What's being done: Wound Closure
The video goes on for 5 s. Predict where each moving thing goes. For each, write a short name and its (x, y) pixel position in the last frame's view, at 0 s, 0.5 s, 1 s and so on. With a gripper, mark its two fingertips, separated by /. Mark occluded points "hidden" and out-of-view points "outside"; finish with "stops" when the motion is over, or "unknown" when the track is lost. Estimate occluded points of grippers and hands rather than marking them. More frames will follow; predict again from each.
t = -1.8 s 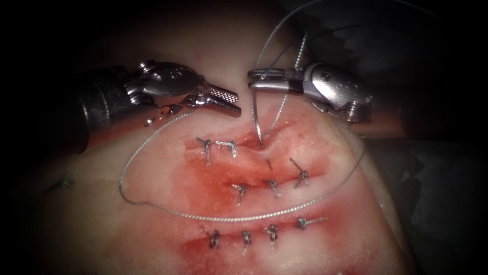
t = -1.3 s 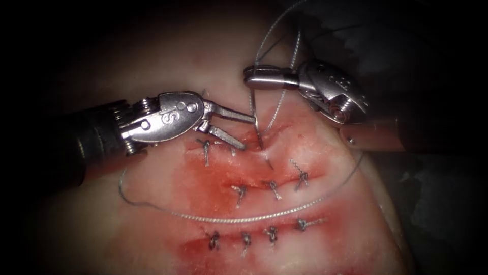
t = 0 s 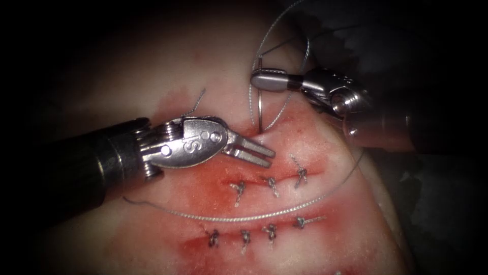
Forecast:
curved suture needle: (261, 115) (268, 137) (286, 98) hidden hidden hidden hidden hidden hidden hidden hidden
braided suture thread: (261, 126) (259, 127) (258, 127) (253, 126) (248, 131) (242, 143) (236, 155) (246, 163) (267, 167) stops
left gripper: (274, 154)/(270, 165) (291, 144)/(288, 152) (287, 34)/(287, 40) outside outside outside outside outside outside outside outside
right gripper: (252, 74)/(252, 80) (277, 61)/(258, 103) (281, 52)/(263, 99) (238, 120)/(233, 142) (212, 161)/(214, 167) outside outside outside (313, 189)/(315, 183) (312, 183)/(315, 165) (290, 191)/(289, 175)

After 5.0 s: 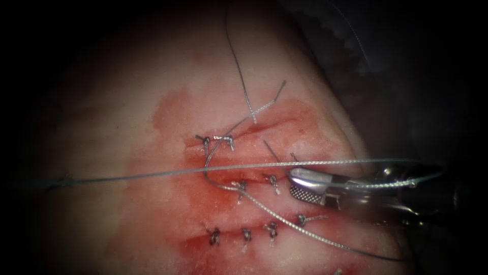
braided suture thread: (267, 170) (266, 175) (264, 181) (263, 187) (278, 179) (288, 174) (296, 169) (311, 152) (311, 150) stops
right gripper: (290, 191)/(289, 175) (280, 177)/(279, 165) (270, 163)/(270, 155) (260, 149)/(260, 144) outside outside outside (343, 104)/(320, 147) (265, 131)/(251, 180) outside outside

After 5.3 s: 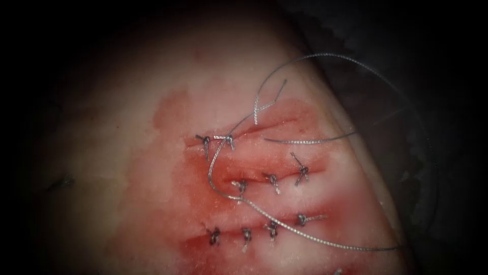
curved suture needle: hidden hidden hidden hidden hidden hidden hidden (30, 56) (39, 61) (42, 64) (46, 67)
right gripper: outside outside (284, 67)/(268, 122) (291, 112)/(284, 138) (364, 151)/(364, 144) (408, 157)/(408, 166) outside (307, 105)/(276, 140) (295, 128)/(278, 152) (319, 141)/(312, 153) outside

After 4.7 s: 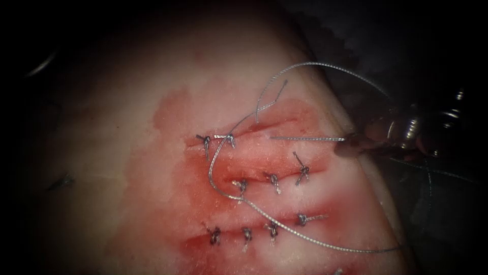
curved suture needle: (42, 64) (48, 70) (48, 70) (50, 72) (50, 73) (51, 73) (51, 73) (52, 74) (64, 86) (83, 105) (101, 125)
braided suture thread: (319, 157) (310, 157) (342, 159) (343, 159) (343, 159) (343, 159) (338, 139) (330, 124) (327, 130) (326, 143) (324, 156)
right gripper: (338, 144)/(335, 150) outside outside outside (249, 118)/(225, 157) (285, 134)/(264, 167) (322, 151)/(315, 165) (377, 182)/(377, 189) outside outside outside

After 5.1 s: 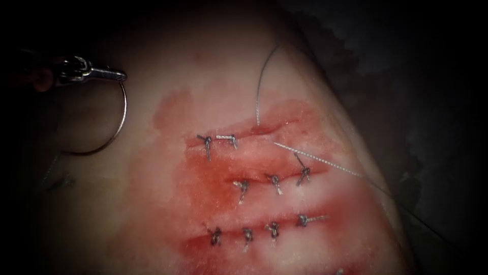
curved suture needle: (105, 128) (108, 136) (113, 134) stops
braided suture thread: (324, 158) (322, 157) (320, 157) (310, 128) (320, 130) (320, 130) (320, 130) (319, 123) (317, 107) (317, 103) (311, 98)
left gripper: (126, 74)/(125, 79) (131, 91)/(130, 95) (95, 40)/(107, 70) (203, 66)/(232, 129) (343, 153)/(365, 227) (424, 187)/(419, 250) (479, 194)/(456, 245) (474, 192)/(466, 221) (447, 167)/(445, 173) (242, 80)/(240, 92) (244, 60)/(242, 70)
right gripper: outside outside outside outside outside outside (469, 94)/(459, 106) (470, 96)/(461, 109) (472, 99)/(463, 113) (382, 43)/(371, 60) (324, 65)/(317, 82)

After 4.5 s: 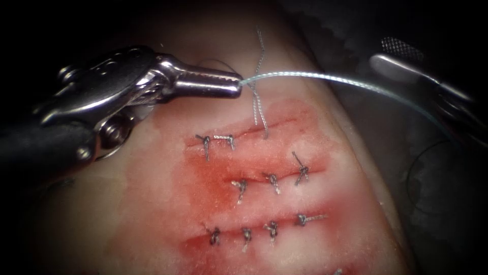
braided suture thread: (317, 103) (311, 98) (305, 93) (299, 89) (307, 84) (300, 77) (287, 74) (289, 80) (274, 86) (274, 92) (281, 89)
left gripper: (242, 80)/(240, 92) (244, 60)/(242, 70) (246, 40)/(245, 48) (248, 21)/(247, 27) (270, 8)/(269, 13) (281, 1)/(281, 5) outside outside (263, 10)/(263, 15) (267, 20)/(267, 25) (263, 26)/(263, 31)
right gripper: (382, 43)/(371, 60) (324, 65)/(317, 82) (267, 88)/(262, 104) (209, 111)/(207, 125) (202, 94)/(200, 104) (200, 75)/(199, 80) (187, 84)/(186, 89) (171, 102)/(171, 108) (169, 104)/(169, 110) (169, 118)/(169, 124) (188, 104)/(189, 109)

